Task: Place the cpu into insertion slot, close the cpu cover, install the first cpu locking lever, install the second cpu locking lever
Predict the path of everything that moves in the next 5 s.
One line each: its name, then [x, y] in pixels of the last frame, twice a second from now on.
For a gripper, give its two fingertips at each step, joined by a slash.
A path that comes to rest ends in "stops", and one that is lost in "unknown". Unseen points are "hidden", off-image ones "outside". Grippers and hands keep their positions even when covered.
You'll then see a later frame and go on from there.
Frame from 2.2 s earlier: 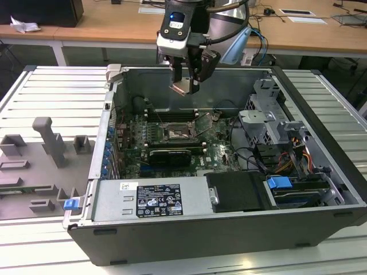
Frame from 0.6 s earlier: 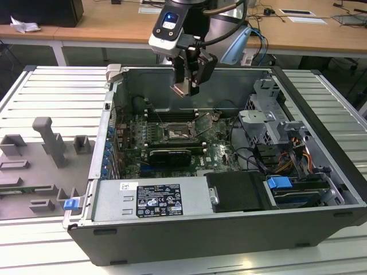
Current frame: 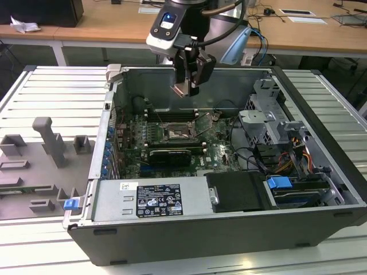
square silver CPU chip: [184, 88] [185, 88] [185, 88] [185, 89] [185, 90] [185, 92] [185, 96] [185, 99] [184, 103] [184, 106] [183, 109]
gripper: [192, 99]/[181, 87] [192, 99]/[182, 88] [192, 99]/[182, 88] [192, 100]/[183, 88] [191, 101]/[184, 89] [191, 102]/[185, 90] [190, 106]/[185, 93] [189, 109]/[185, 96] [188, 113]/[184, 101] [187, 118]/[184, 105] [186, 120]/[183, 108]

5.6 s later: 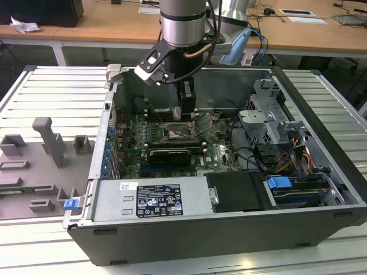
square silver CPU chip: [183, 113] [182, 114] [182, 116] [181, 119] [181, 120] stops
gripper: [186, 123]/[183, 110] [185, 124]/[182, 112] [184, 125]/[181, 113] [183, 128]/[181, 116] [183, 129]/[181, 117] stops

